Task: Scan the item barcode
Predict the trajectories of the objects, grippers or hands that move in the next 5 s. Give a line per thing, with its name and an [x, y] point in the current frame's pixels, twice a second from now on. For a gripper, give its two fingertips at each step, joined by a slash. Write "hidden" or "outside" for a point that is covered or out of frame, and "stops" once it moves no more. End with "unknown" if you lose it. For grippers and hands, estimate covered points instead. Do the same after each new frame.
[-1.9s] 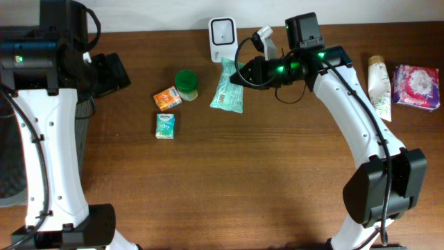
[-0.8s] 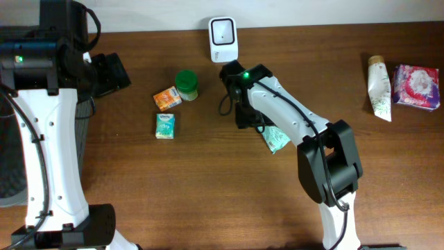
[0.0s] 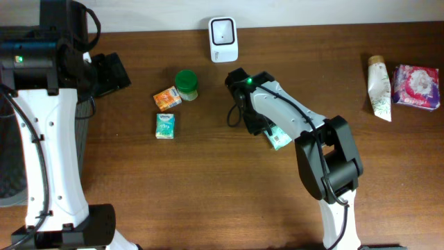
mint green pouch: [275, 134] [271, 135] [267, 131] [231, 133] [243, 140] [243, 140] [232, 113] [219, 21] [246, 38] [352, 84] [352, 84]
right gripper: [255, 133]/[268, 127] [250, 137]/[266, 131] [257, 126]/[264, 124] [225, 123]/[227, 127] [244, 130]/[264, 128] [237, 139]/[257, 135] [230, 114]/[235, 115] [221, 30]/[223, 33] [245, 45]/[247, 48] [348, 78]/[350, 82] [214, 90]/[228, 97]

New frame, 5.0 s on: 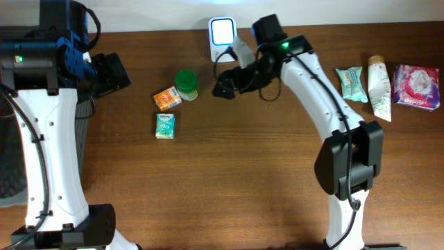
green-lidded jar: [187, 85] [187, 85] [187, 85] hidden hidden [217, 100] [217, 100] [220, 103] [221, 104] [225, 107] [225, 109]
right gripper: [214, 90]/[228, 97] [179, 58]/[189, 74] [166, 73]/[178, 90] [180, 92]/[200, 104] [198, 108]/[219, 108] [207, 84]/[234, 102] [202, 90]/[230, 107] [204, 98]/[232, 110] [203, 108]/[234, 108] [212, 100]/[237, 111] [213, 101]/[236, 113]

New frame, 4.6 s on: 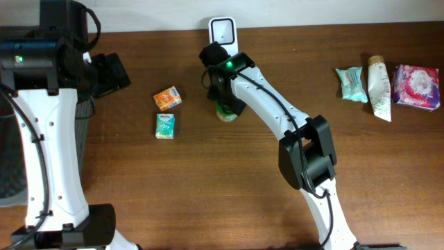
green-lidded jar: [226, 108] [225, 110] [224, 112] [224, 113] [225, 114] [225, 114] [226, 114] [228, 115] [232, 115] [229, 103] [225, 91]
right gripper: [214, 99]/[237, 111] [213, 101]/[236, 113] [212, 103]/[235, 115] [211, 104]/[237, 115] [208, 101]/[243, 111] [208, 99]/[244, 111] [211, 105]/[242, 114] [215, 111]/[242, 116] [215, 113]/[250, 114] [218, 97]/[242, 107] [221, 80]/[235, 101]

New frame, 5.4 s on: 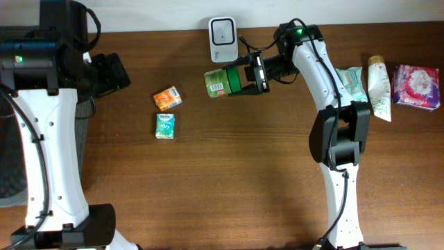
green-lidded jar: [223, 82] [223, 83] [227, 87] [237, 97] hidden hidden hidden hidden [337, 92] stops
right gripper: [223, 67]/[229, 95] [223, 68]/[229, 96] [224, 73]/[234, 98] [228, 81]/[245, 96] [215, 55]/[233, 66] [215, 21]/[236, 23] [243, 21]/[262, 27] [302, 49]/[319, 61] [316, 77]/[338, 87] [247, 60]/[272, 70] [177, 86]/[183, 102]

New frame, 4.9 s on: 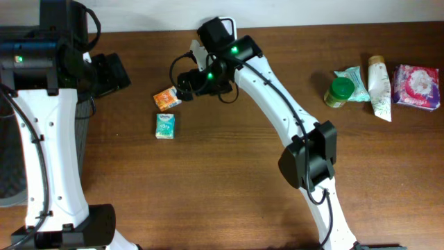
teal tissue pack: [165, 126] [166, 126] [166, 126] [199, 122] [222, 118] [216, 119] [227, 121] [237, 124] [239, 117] [239, 98] [239, 78]
right gripper: [178, 83]/[184, 99] [170, 101]/[181, 113] [163, 120]/[178, 127] [191, 121]/[207, 121] [214, 116]/[226, 116] [213, 110]/[218, 118] [226, 111]/[229, 121] [238, 113]/[240, 124] [242, 108]/[242, 118] [242, 92]/[242, 100] [243, 75]/[242, 82]

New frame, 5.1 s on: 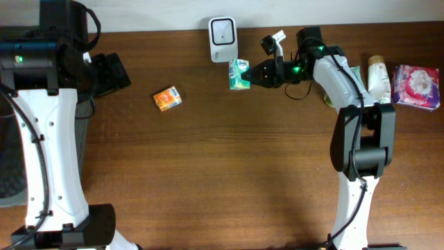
teal tissue pack: [239, 74] [239, 74] [232, 77] hidden hidden [388, 60] [397, 85] [406, 109] [410, 119] stops
right gripper: [243, 72]/[242, 78] [243, 72]/[242, 78] [232, 70]/[235, 81] [221, 37]/[229, 46] [225, 39]/[233, 46] [381, 54]/[395, 61] [360, 50]/[380, 61] [340, 45]/[366, 61] [243, 59]/[262, 73] [171, 82]/[181, 94] [177, 98]/[183, 114]

